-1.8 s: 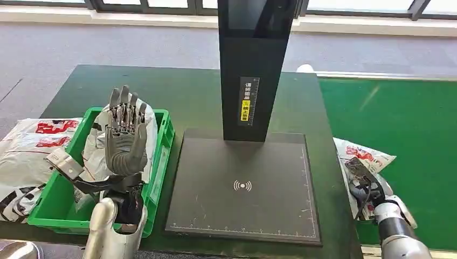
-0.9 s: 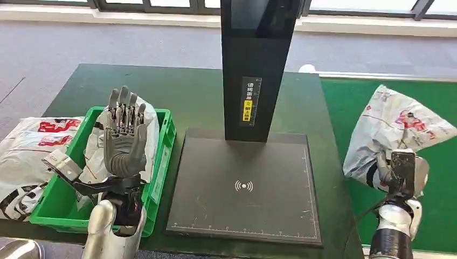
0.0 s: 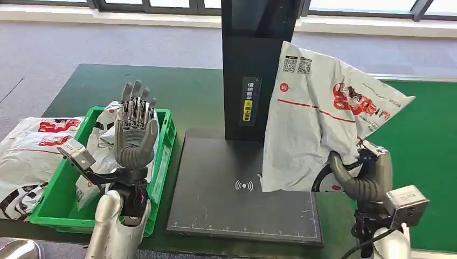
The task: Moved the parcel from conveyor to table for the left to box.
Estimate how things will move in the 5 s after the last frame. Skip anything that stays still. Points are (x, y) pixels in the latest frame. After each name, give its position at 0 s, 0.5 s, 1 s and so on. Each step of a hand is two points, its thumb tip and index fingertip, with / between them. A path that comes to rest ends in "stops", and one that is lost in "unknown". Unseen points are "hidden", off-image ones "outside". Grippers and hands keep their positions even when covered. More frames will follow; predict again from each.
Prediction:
white plastic mailer parcel: (325, 122) (286, 143) (269, 150) (264, 164) (260, 176) (260, 177) (260, 177) (261, 178) (265, 183) (266, 187) (268, 161)
left robot hand: (119, 121)/(129, 84) (119, 119)/(129, 82) (116, 122)/(125, 84) (116, 123)/(124, 86) (116, 124)/(124, 87) (136, 129)/(140, 91) (218, 148)/(210, 112) (244, 161)/(255, 143) (248, 172)/(255, 152) (252, 181)/(257, 161) (244, 160)/(249, 142)
right robot hand: (333, 155)/(359, 145) (301, 165)/(321, 150) (286, 163)/(301, 149) (285, 160)/(296, 142) (286, 154)/(294, 133) (308, 140)/(322, 113) (351, 128)/(405, 105) (361, 125)/(410, 104) (369, 127)/(419, 107) (373, 128)/(425, 109) (377, 130)/(431, 112)

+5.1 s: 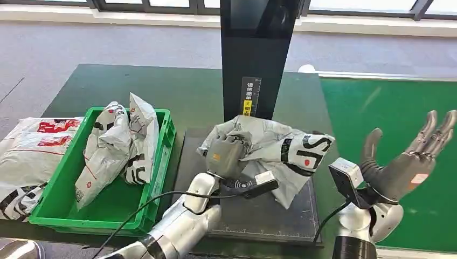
white plastic mailer parcel: (268, 155) (180, 96) (108, 79) (106, 86) (128, 106) (125, 109) (112, 110) (101, 118) (85, 144) (87, 167) (84, 167)
left robot hand: (242, 154)/(247, 137) (147, 119)/(139, 103) (89, 113)/(65, 106) (84, 119)/(63, 107) (107, 131)/(89, 116) (102, 137)/(84, 123) (88, 137)/(70, 128) (66, 136)/(40, 130) (37, 137)/(7, 143) (29, 137)/(1, 150) (36, 134)/(1, 134)
right robot hand: (378, 130)/(433, 112) (379, 130)/(433, 112) (384, 133)/(441, 116) (388, 135)/(448, 119) (390, 136)/(449, 121) (391, 139)/(451, 123) (393, 142)/(452, 127) (391, 146)/(450, 132) (387, 149)/(443, 134) (385, 149)/(439, 134) (385, 150)/(441, 137)

